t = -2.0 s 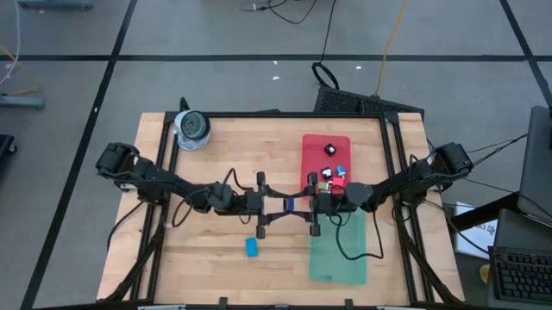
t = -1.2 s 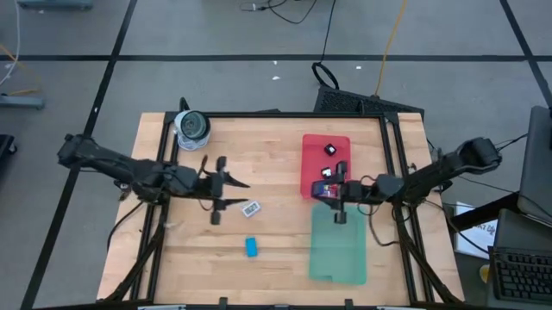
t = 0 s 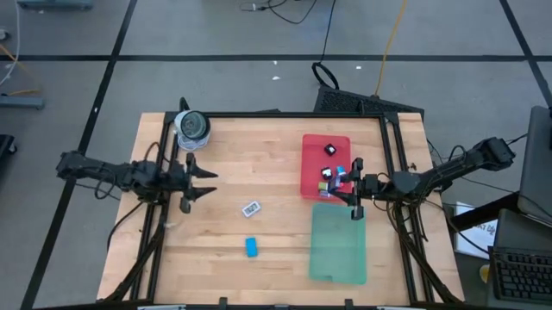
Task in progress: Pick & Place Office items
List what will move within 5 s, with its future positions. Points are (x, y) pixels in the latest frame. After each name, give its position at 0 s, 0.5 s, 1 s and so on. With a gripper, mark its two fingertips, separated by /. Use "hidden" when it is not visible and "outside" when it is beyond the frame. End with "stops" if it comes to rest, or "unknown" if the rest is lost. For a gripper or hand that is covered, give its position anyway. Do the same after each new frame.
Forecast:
dark blue eraser: (335, 183) (335, 184) (336, 195) (333, 214) (331, 227) (332, 228) (332, 228) (332, 229) (332, 230) (329, 232) (326, 234)
robot's right gripper: (329, 190)/(329, 180) (329, 191)/(329, 181) (331, 202)/(329, 193) (330, 226)/(328, 217) (332, 235)/(330, 227) (334, 236)/(331, 228) stops

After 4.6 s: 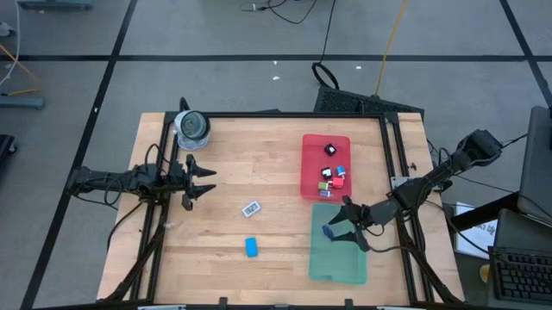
white eraser with dark label: (251, 208) (251, 208) (251, 208) (251, 208) (251, 208) (251, 208) (254, 211) (256, 214) (258, 215) stops
robot's left gripper: (217, 174)/(216, 186) (217, 174)/(216, 186) (217, 174)/(216, 186) (215, 172)/(213, 185) (221, 181)/(218, 189) (236, 192)/(239, 203) (244, 204)/(251, 218) (250, 207)/(255, 221) (252, 211)/(255, 221) stops

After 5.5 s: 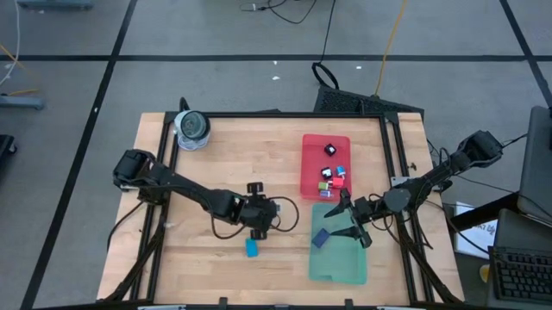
white eraser with dark label: (272, 209) (294, 237) (296, 235) (297, 234) (297, 234) (298, 231) (307, 225) (327, 217) (332, 219) stops
robot's left gripper: (270, 204)/(270, 213) (293, 233)/(292, 241) (295, 233)/(294, 242) (295, 230)/(294, 239) (295, 229)/(294, 239) (289, 217)/(287, 232) (278, 192)/(278, 214) (255, 182)/(256, 202) (236, 175)/(237, 194) stops
robot's right gripper: (331, 233)/(324, 218) (325, 228)/(322, 212) (312, 232)/(309, 216) (299, 238)/(297, 223) (300, 236)/(299, 232) (300, 234)/(299, 230) (311, 227)/(310, 223) (333, 220)/(332, 216) (337, 224)/(337, 221) stops

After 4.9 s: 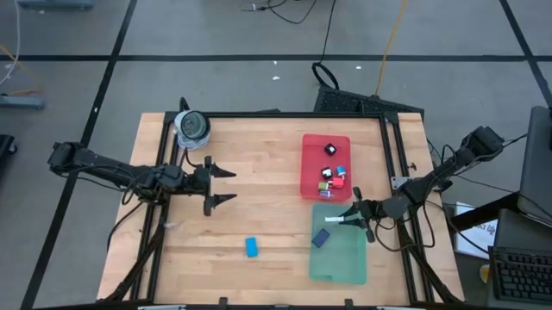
white eraser with dark label: (335, 219) (335, 230) stops
light blue eraser: (251, 247) (251, 247) (251, 247) (251, 247) (251, 247) (251, 247) (254, 238) (256, 223) (254, 226) stops
robot's left gripper: (237, 176)/(237, 195) (237, 176)/(237, 195) (237, 176)/(237, 194) (237, 177)/(237, 190) (240, 185)/(242, 196) (255, 233)/(253, 250) (252, 232)/(252, 245) (254, 199)/(260, 205) (260, 212)/(260, 219) (261, 229)/(259, 236) (247, 233)/(245, 239)

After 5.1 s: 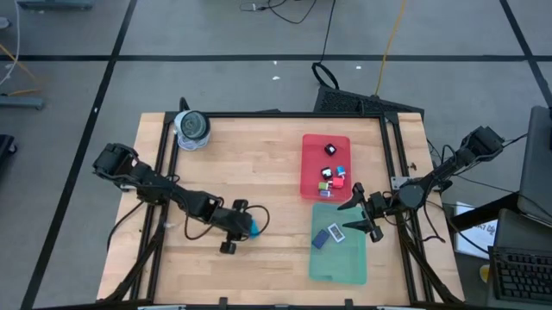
light blue eraser: (253, 229) (252, 230) (259, 217) (263, 210) (267, 206) (267, 205) (267, 205) (267, 204) (262, 203) (256, 203) (254, 206)
robot's left gripper: (250, 232)/(249, 237) (253, 225)/(251, 231) (256, 224)/(256, 229) (257, 204)/(260, 207) (271, 201)/(273, 208) (267, 195)/(268, 214) (267, 197)/(266, 214) (266, 200)/(269, 213) (266, 193)/(270, 203) (257, 197)/(260, 205) (255, 203)/(259, 214)

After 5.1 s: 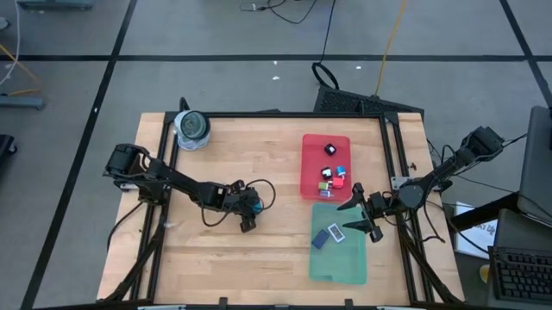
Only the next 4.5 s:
light blue eraser: (254, 207) (253, 208) (252, 208) (252, 206) (252, 205) (252, 205) (254, 205) (260, 205) (275, 211) (291, 217)
robot's left gripper: (255, 203)/(258, 215) (250, 206)/(253, 218) (242, 207)/(244, 219) (242, 204)/(246, 215) (244, 198)/(247, 211) (248, 199)/(250, 212) (248, 201)/(250, 213) (256, 202)/(258, 210) (285, 217)/(286, 224) (287, 219)/(287, 225)
robot's right gripper: (343, 225)/(337, 211) (343, 225)/(337, 211) (343, 225)/(337, 211) (343, 225)/(337, 211) (343, 225)/(337, 211) (343, 225)/(337, 211) (343, 225)/(337, 211) (343, 225)/(337, 210) (335, 218)/(333, 202) (309, 221)/(310, 205)

